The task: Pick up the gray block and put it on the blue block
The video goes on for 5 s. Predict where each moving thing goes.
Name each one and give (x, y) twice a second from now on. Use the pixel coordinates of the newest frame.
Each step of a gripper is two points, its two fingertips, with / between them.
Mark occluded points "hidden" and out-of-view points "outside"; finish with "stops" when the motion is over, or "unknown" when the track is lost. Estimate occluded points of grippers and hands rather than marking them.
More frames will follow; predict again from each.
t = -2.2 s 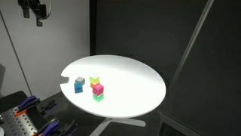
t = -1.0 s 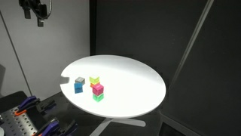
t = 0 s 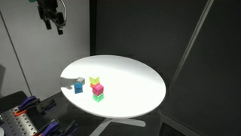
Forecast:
gripper: (60, 35)/(50, 30) (68, 45)/(58, 41) (74, 53)/(63, 49) (77, 57)/(65, 54) (77, 58)/(65, 55) (76, 60)/(64, 56) (78, 63)/(67, 60) (79, 70)/(68, 67) (80, 73)/(69, 70) (81, 74)/(71, 71) (83, 75)/(73, 73)

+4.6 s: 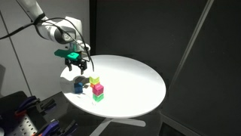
gray block: (80, 81) (80, 81) (80, 81) (80, 81) (80, 81) (80, 81) (80, 81) (80, 81) (81, 81) (81, 79) (80, 76)
gripper: (82, 74)/(71, 71) (84, 76)/(73, 73) (83, 77)/(72, 74) (84, 78)/(73, 76) (85, 79)/(75, 77) (85, 80)/(75, 78) (85, 80)/(76, 78) (86, 81)/(76, 79) (84, 82)/(78, 81) (84, 80)/(79, 79) (84, 76)/(79, 75)

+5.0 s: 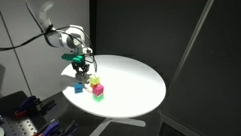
gray block: (80, 76) (78, 73) (77, 74) (77, 77) (76, 79) (76, 79) (76, 80) (77, 80) stops
gripper: (84, 76)/(79, 75) (82, 73)/(77, 72) (80, 74)/(76, 72) (79, 78)/(76, 76) (78, 80)/(76, 77) (77, 80)/(75, 77) (78, 80)/(76, 77) (79, 81)/(77, 78) (79, 82)/(77, 79) (79, 82)/(76, 77) (80, 80)/(76, 75)

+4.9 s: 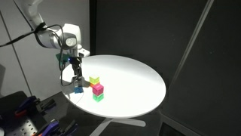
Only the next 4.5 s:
gripper: (79, 81)/(76, 76) (79, 76)/(75, 71) (72, 73)/(67, 68) (68, 70)/(62, 65) (65, 67)/(58, 62) (62, 63)/(55, 58) (61, 59)/(54, 55) (59, 57)/(53, 52) (58, 56)/(52, 51) (56, 57)/(50, 51)

